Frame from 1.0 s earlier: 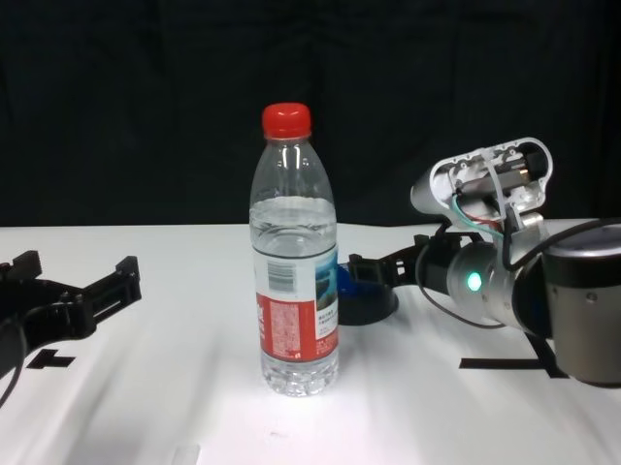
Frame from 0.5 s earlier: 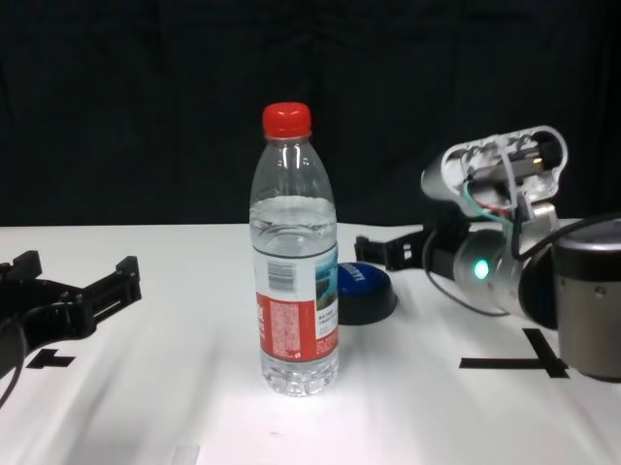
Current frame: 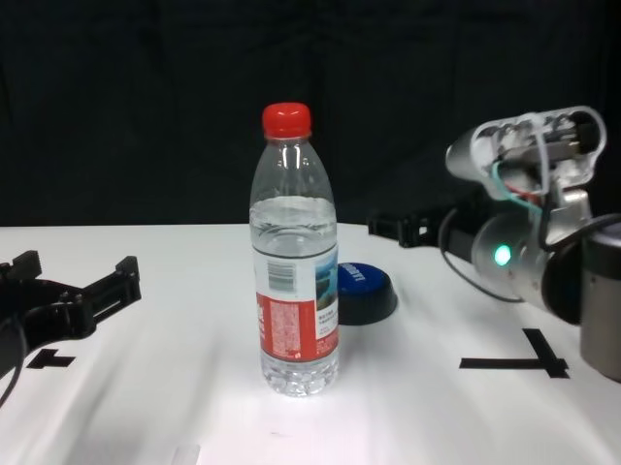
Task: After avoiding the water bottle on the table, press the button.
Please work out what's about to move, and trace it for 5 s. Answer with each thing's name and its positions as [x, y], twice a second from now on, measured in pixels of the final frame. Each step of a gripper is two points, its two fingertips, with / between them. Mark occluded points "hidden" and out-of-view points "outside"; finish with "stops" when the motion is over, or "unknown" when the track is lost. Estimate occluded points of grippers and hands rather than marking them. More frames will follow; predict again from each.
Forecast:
right gripper: [372, 223]/[443, 204] [393, 222]/[468, 205] [409, 231]/[489, 214] [419, 236]/[503, 219] [427, 239]/[514, 222] [436, 243]/[526, 227] [449, 252]/[542, 237] [453, 267]/[547, 249] [438, 278]/[531, 258] [420, 281]/[511, 259] [415, 291]/[506, 268]

